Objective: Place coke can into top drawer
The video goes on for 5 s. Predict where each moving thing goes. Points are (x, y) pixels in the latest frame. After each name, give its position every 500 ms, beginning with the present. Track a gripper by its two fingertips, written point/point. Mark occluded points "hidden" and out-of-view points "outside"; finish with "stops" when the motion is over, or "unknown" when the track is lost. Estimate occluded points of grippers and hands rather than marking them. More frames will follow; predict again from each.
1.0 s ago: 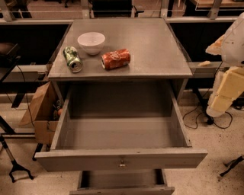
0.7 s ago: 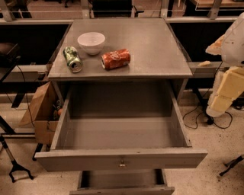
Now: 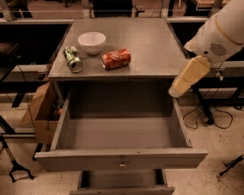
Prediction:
robot gripper: (173, 94)/(177, 75) (143, 77)/(148, 61) (119, 62)/(123, 49) (113, 60)/(118, 47) (112, 59)/(117, 46) (112, 58)/(116, 45) (112, 59)/(116, 46) (109, 60)/(113, 47) (102, 62)/(106, 49) (107, 65)/(111, 50) (114, 66)/(116, 51)

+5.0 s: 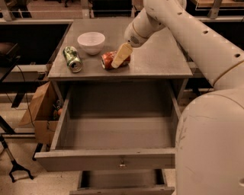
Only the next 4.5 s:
red coke can: (116, 59) (116, 59) (113, 59) (115, 60) (129, 62) (145, 71) (152, 96) (151, 115) (149, 121) (149, 120)
robot gripper: (114, 66)/(116, 51) (112, 69)/(113, 54) (109, 69)/(111, 56) (112, 68)/(114, 57) (125, 71)/(127, 60) (141, 80)/(143, 68) (148, 104)/(150, 93) (148, 122)/(149, 112) (145, 127)/(147, 118) (144, 126)/(147, 117)

